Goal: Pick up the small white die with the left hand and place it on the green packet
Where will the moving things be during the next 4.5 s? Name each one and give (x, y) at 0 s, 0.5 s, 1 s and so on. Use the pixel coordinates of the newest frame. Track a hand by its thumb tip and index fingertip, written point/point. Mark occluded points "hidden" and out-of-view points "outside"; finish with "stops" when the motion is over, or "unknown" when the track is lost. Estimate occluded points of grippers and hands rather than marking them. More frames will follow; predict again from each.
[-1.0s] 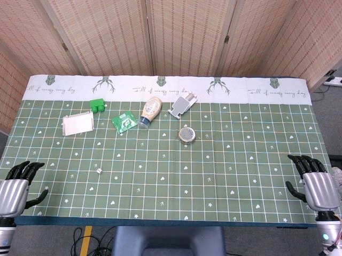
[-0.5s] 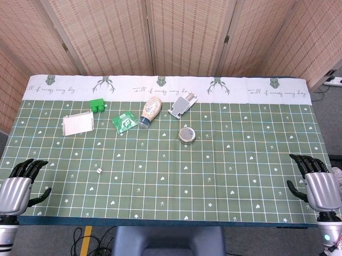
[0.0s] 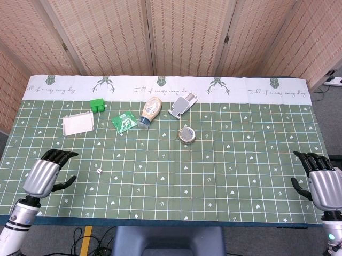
small white die: (99, 171) (99, 171) (99, 171) (99, 171) (99, 171) (99, 170) (101, 169) (119, 156) (121, 137) (123, 130)
left robot hand: (75, 177)/(78, 154) (102, 177)/(108, 161) (107, 177)/(112, 165) (100, 175)/(103, 166) (99, 173)/(101, 166) (98, 173)/(100, 167) (101, 171)/(101, 165) (118, 159)/(119, 152) (99, 152)/(98, 127) (68, 160)/(64, 131)
right robot hand: (292, 178)/(294, 152) (291, 178)/(292, 152) (292, 177)/(293, 150) (293, 177)/(294, 150) (295, 177)/(296, 150) stops

